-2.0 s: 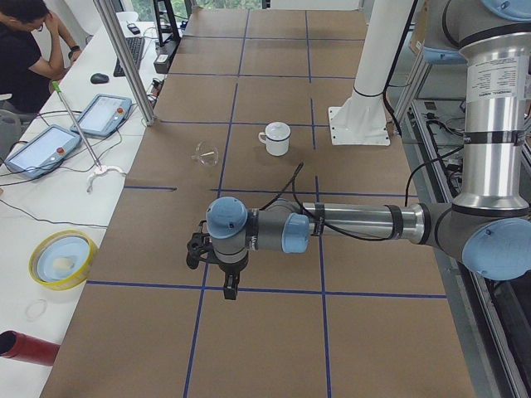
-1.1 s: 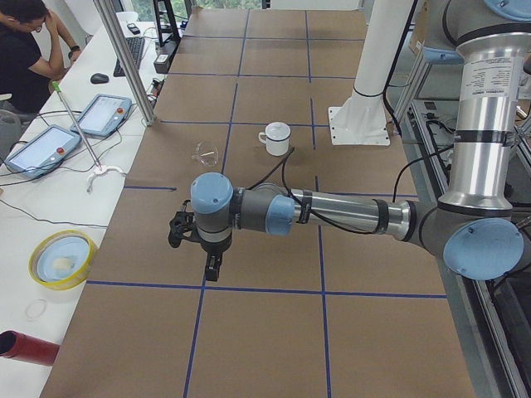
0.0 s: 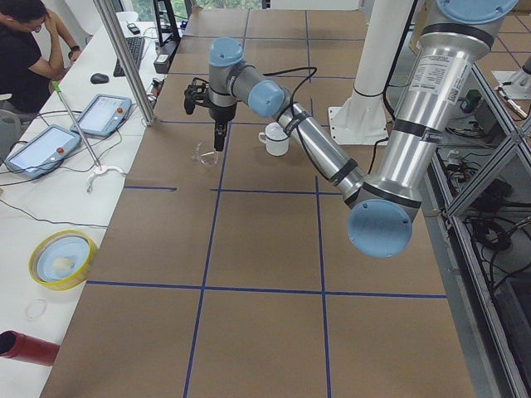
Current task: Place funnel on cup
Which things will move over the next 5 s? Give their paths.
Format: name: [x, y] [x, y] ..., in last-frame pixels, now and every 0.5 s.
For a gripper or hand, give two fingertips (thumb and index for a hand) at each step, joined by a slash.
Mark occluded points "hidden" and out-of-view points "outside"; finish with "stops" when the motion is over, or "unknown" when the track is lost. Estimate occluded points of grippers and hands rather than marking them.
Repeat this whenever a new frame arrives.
white round lid: [277, 130] [277, 130] [277, 130] [277, 130] [277, 130] [277, 130] [277, 130] [277, 130] [276, 130] [269, 126] [264, 135]
robot's left gripper: [219, 151]/[223, 129] [246, 124]/[246, 105] [262, 124]/[262, 107] [267, 127]/[267, 112] [277, 129]/[277, 115] [277, 132]/[277, 121] [278, 130]/[278, 122] [278, 130]/[278, 122] [278, 128]/[278, 123] [274, 120]/[274, 114] [265, 135]/[265, 129]

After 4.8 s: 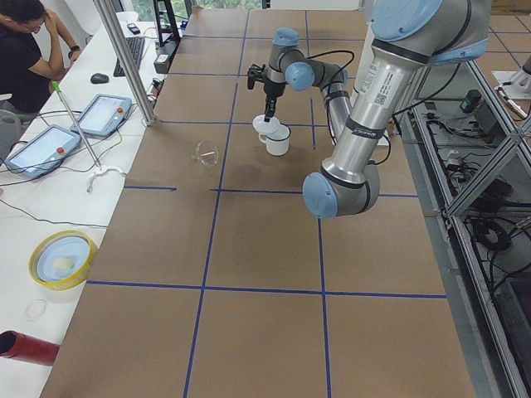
white round lid: [265, 124] [262, 148] [259, 170] stops
clear glass funnel: [206, 153] [206, 153] [206, 153] [206, 153] [206, 153] [206, 153] [206, 153] [206, 153] [208, 145] [210, 135] [212, 126]
human hand on the left: [45, 18]/[41, 11] [45, 18]/[41, 11] [46, 18]/[41, 11] [45, 18]/[41, 11] [66, 20]/[68, 17] [69, 19]/[72, 17] [62, 17]/[64, 14] [52, 16]/[53, 12] [48, 15]/[48, 10] [44, 14]/[44, 8] [40, 13]/[40, 6]
robot's left gripper: [267, 122]/[267, 116] [262, 153]/[263, 147] [260, 169]/[260, 162] [260, 174]/[261, 164] [253, 167]/[254, 151] [238, 147]/[230, 130] [224, 144]/[210, 129] [219, 151]/[206, 136] [213, 152]/[206, 145] [203, 137]/[202, 136] [207, 117]/[206, 115]

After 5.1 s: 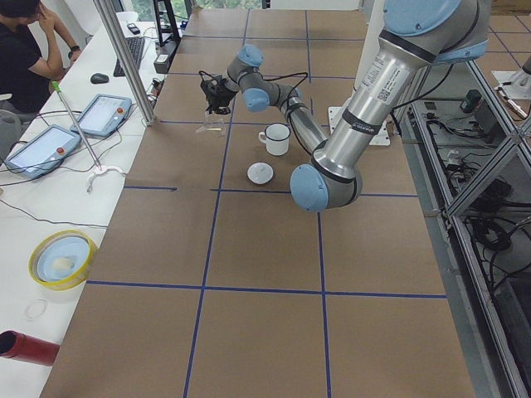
clear glass funnel: [212, 125] [240, 119] [271, 120] [288, 122] [287, 123] [287, 123] [282, 127] [278, 129] stops
human hand on the left: [40, 12]/[39, 6] [41, 13]/[39, 7] [41, 14]/[40, 8] [41, 14]/[40, 8] [40, 14]/[39, 8] [38, 13]/[38, 7] [36, 13]/[36, 7] [36, 13]/[35, 7] [42, 15]/[40, 10] [59, 30]/[61, 26] [67, 56]/[72, 55]
robot's left gripper: [209, 115]/[208, 113] [236, 109]/[235, 108] [273, 111]/[272, 110] [288, 115]/[288, 114] [289, 116]/[288, 115] [286, 115]/[286, 114] [281, 119]/[279, 116] [281, 122]/[276, 110] [266, 121]/[264, 107] [234, 137]/[238, 122] [199, 166]/[209, 150]

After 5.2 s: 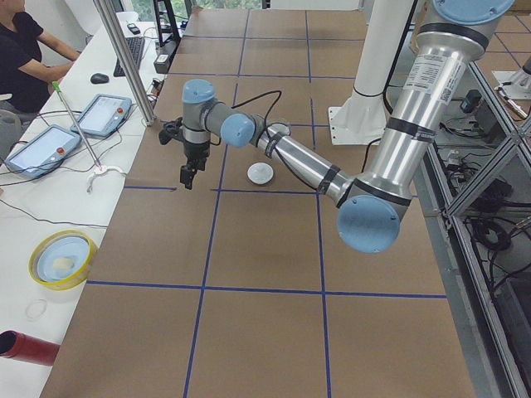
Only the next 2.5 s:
robot's left gripper: [190, 187]/[203, 170] [203, 250]/[216, 227] [220, 285]/[230, 257] stops

